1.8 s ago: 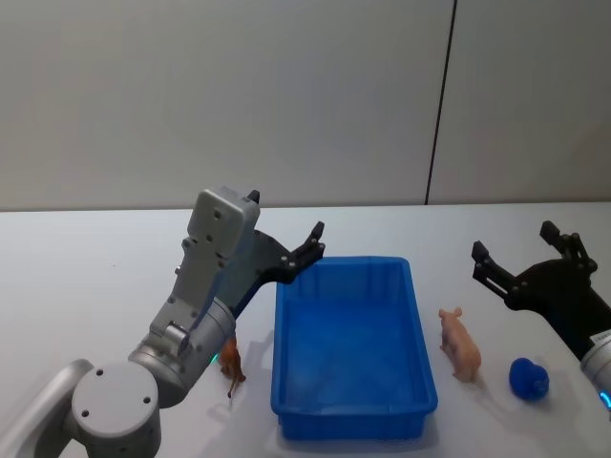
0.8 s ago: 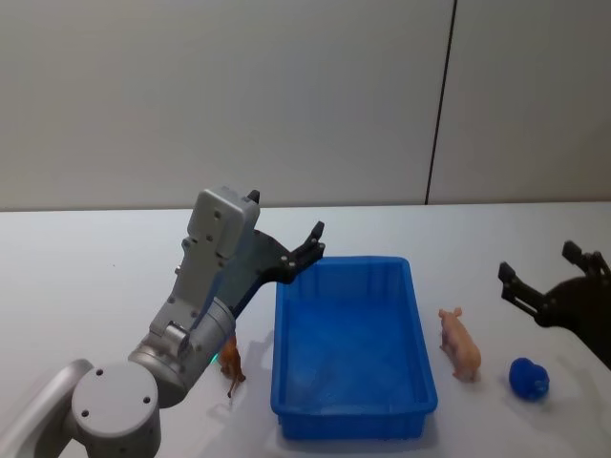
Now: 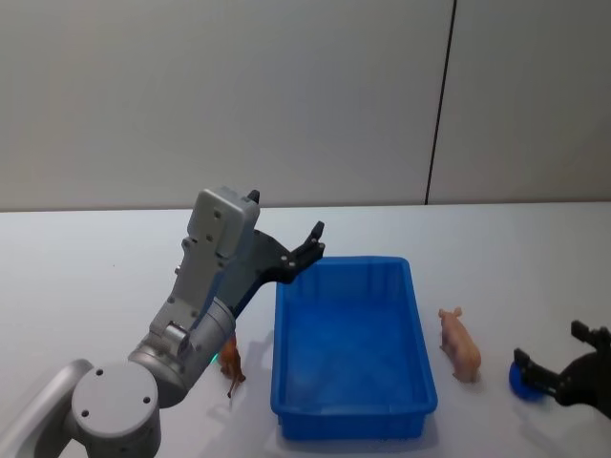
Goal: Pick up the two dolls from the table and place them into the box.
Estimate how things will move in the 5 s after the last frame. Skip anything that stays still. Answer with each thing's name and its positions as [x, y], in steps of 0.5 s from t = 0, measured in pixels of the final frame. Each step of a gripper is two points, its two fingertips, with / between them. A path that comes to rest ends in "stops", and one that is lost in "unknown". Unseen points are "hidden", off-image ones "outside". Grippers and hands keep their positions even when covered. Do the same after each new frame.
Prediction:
blue round toy: [529, 379] [529, 379] [529, 379] [529, 379] [529, 369] [522, 318] [463, 309] [391, 314] [319, 319] [310, 316] [316, 310]
robot's right gripper: [518, 359]/[571, 331] [516, 388]/[568, 360] [514, 396]/[562, 371] [521, 389]/[549, 376] [530, 382]/[543, 376] [528, 332]/[537, 328] [490, 268]/[495, 265] [412, 274]/[420, 267] [373, 299]/[398, 276] [395, 304]/[441, 267] [445, 326]/[493, 295]

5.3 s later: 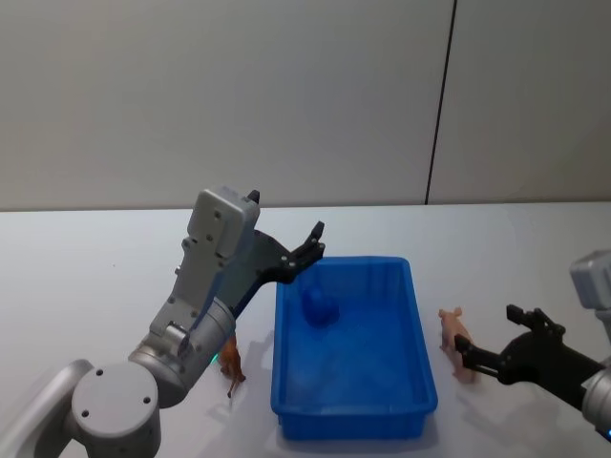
pink toy pig: [460, 345] [460, 345] [460, 345] [460, 345] [460, 328] [463, 275] [423, 255] [404, 290] [391, 338] [377, 386] [377, 386]
robot's left gripper: [256, 193]/[317, 224] [256, 193]/[317, 224] [256, 193]/[317, 224] [256, 193]/[317, 224] [256, 193]/[317, 224] [256, 193]/[317, 224] [256, 193]/[317, 224] [256, 193]/[317, 224] [256, 193]/[317, 224] [256, 193]/[317, 224] [248, 204]/[308, 235]
robot's right gripper: [459, 343]/[507, 314] [460, 363]/[507, 335] [449, 370]/[495, 345] [447, 369]/[476, 354] [454, 352]/[472, 343] [458, 304]/[477, 294] [421, 280]/[439, 268] [381, 300]/[411, 279] [389, 309]/[437, 277] [442, 312]/[491, 283] [464, 314]/[514, 286]

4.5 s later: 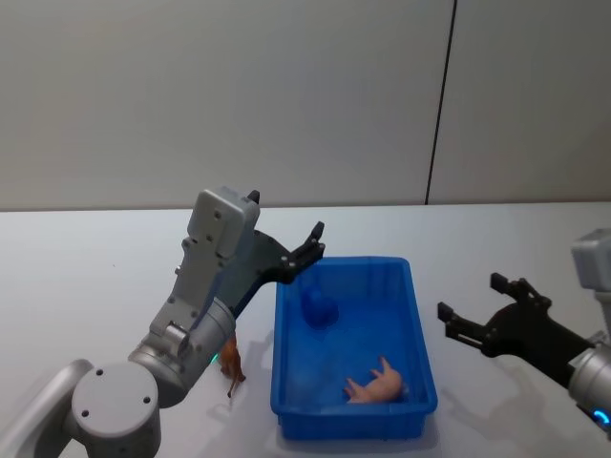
brown toy lion: [225, 343] [225, 343] [225, 343] [225, 343] [225, 343] [225, 343] [227, 342] [237, 336] [244, 320] [248, 280] [272, 228]
robot's left gripper: [256, 193]/[317, 224] [248, 204]/[308, 235] [209, 245]/[272, 272] [186, 287]/[247, 310] [183, 316]/[242, 336] [191, 329]/[247, 348] [199, 332]/[254, 350] [223, 332]/[255, 343] [232, 327]/[250, 334] [222, 277]/[241, 284] [256, 230]/[275, 239]
robot's right gripper: [442, 312]/[491, 283] [464, 314]/[514, 286] [470, 315]/[521, 287] stops

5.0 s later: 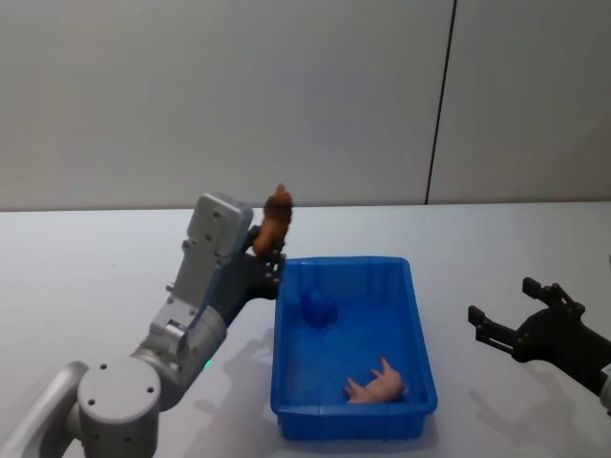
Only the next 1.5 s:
brown toy lion: [272, 228] [315, 259] [351, 358] [351, 358]
robot's left gripper: [256, 230]/[275, 239] [294, 225]/[321, 238] [290, 208]/[343, 236] [278, 188]/[337, 219]

